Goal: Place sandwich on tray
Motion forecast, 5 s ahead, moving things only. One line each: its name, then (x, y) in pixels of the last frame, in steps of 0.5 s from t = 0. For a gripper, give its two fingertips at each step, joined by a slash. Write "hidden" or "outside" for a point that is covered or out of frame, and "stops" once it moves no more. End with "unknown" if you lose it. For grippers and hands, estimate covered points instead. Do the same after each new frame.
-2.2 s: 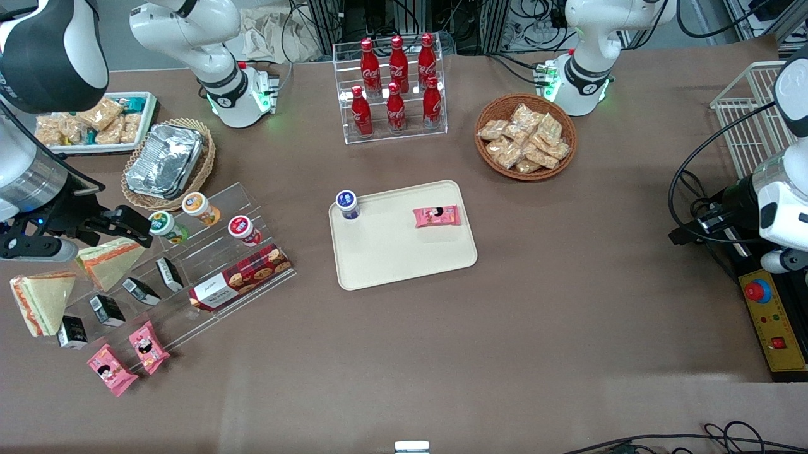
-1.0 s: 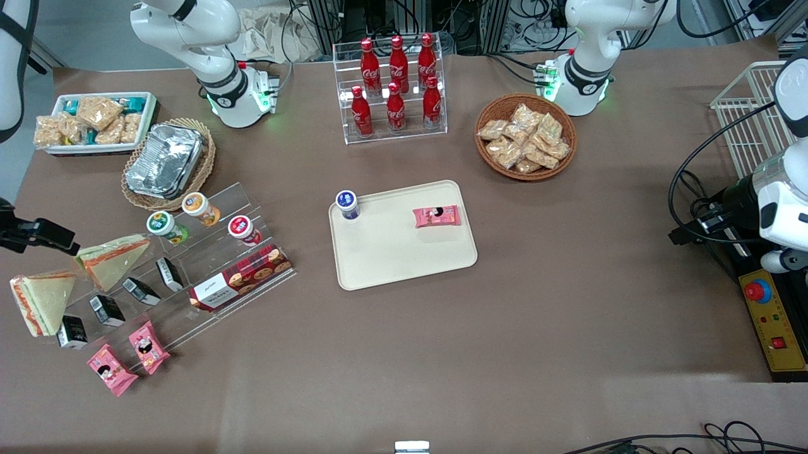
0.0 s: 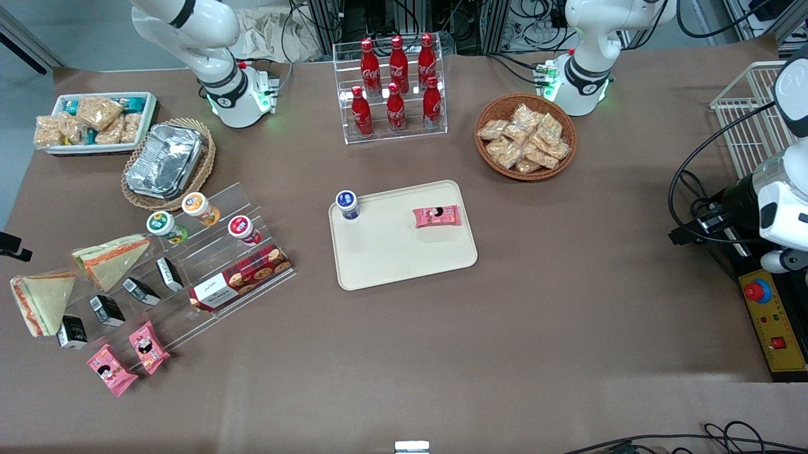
wrapped triangular sandwich: (42, 301) (42, 301) (42, 301) (42, 301) (41, 301) (38, 296) (35, 277) (96, 262) (176, 248) (256, 235) (324, 239)
gripper: outside/(29, 257) outside/(23, 271) outside/(33, 285) (16, 293)/(54, 286) (34, 292)/(56, 289) (31, 291)/(47, 288) (37, 270)/(45, 269) (37, 240)/(46, 240) (120, 235)/(128, 238) (253, 227)/(260, 233) (345, 232)/(351, 239)

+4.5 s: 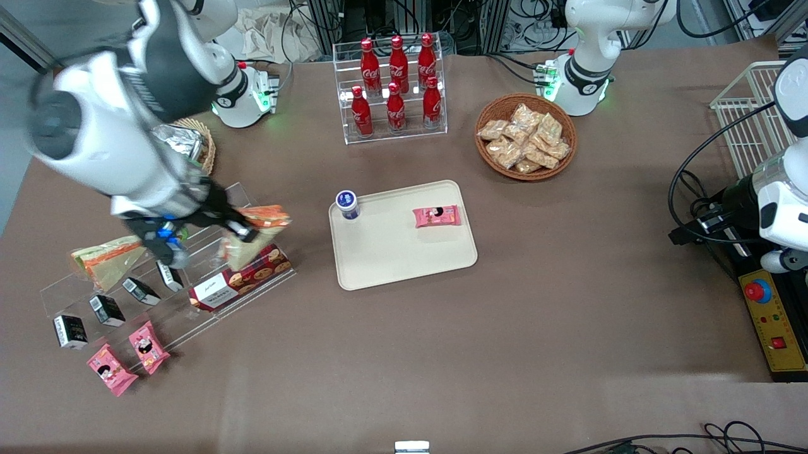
wrapped triangular sandwich: (254, 235) (322, 239) (378, 244) (390, 251) (393, 256) stops
gripper: (250, 227)/(257, 233) (343, 232)/(349, 239) (384, 238)/(388, 245) (397, 247)/(400, 253) (402, 253)/(404, 259) (396, 249)/(404, 269) (394, 241)/(406, 270) (373, 222)/(392, 252) (321, 223)/(347, 251) (217, 233)/(253, 247) (128, 236)/(170, 245)

